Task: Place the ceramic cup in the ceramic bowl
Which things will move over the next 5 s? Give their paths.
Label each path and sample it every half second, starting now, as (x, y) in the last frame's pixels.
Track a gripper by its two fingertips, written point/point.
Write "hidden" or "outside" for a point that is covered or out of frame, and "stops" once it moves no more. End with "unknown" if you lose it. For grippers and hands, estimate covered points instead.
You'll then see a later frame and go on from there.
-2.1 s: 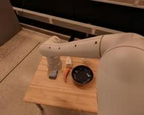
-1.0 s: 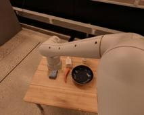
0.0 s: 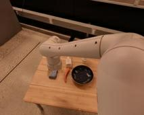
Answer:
robot's right gripper: (49, 76)/(63, 74) (49, 71)/(63, 69) (46, 60)/(60, 59) (48, 57)/(60, 61) (51, 55)/(62, 61) (61, 51)/(72, 55) (68, 49)/(78, 53) (76, 47)/(86, 51) (75, 48)/(86, 51) (75, 50)/(84, 53) (75, 53)/(85, 56)

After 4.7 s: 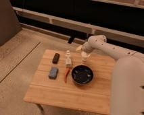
white ceramic cup: (85, 57) (85, 57) (84, 58) (83, 58) (84, 58) (84, 57) (84, 56) (84, 55) (84, 55) (84, 56) (83, 57)
robot's right gripper: (76, 51)/(85, 54) (75, 54)/(84, 57) (75, 57)/(80, 59) (78, 58)/(79, 58) (79, 58)/(81, 58) (83, 57)/(85, 57) (83, 52)/(85, 53) (82, 52)/(83, 52) (82, 53)/(84, 54) (83, 55)/(84, 55) (82, 56)/(83, 57)

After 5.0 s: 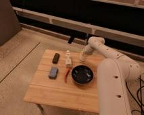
white ceramic cup: (83, 57) (83, 57) (82, 56) (81, 55) (77, 55) (72, 56) (71, 59) (74, 65) (76, 69) (78, 70) (80, 69)
robot's right gripper: (82, 56)/(83, 57) (78, 55)/(87, 58) (76, 55)/(87, 59) (75, 54)/(86, 58) (73, 45)/(85, 48) (64, 47)/(79, 51) (64, 54)/(77, 62) (68, 61)/(81, 70) (68, 66)/(83, 71) (69, 69)/(84, 72) (72, 67)/(87, 69)

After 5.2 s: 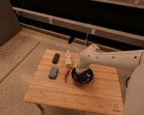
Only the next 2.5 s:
white ceramic cup: (81, 69) (82, 71) (83, 73) (83, 74) (82, 74) (82, 73)
robot's right gripper: (72, 67)/(87, 69) (74, 69)/(88, 72) (75, 72)/(89, 74) (76, 72)/(89, 75) (80, 74)/(84, 75) (82, 72)/(83, 72)

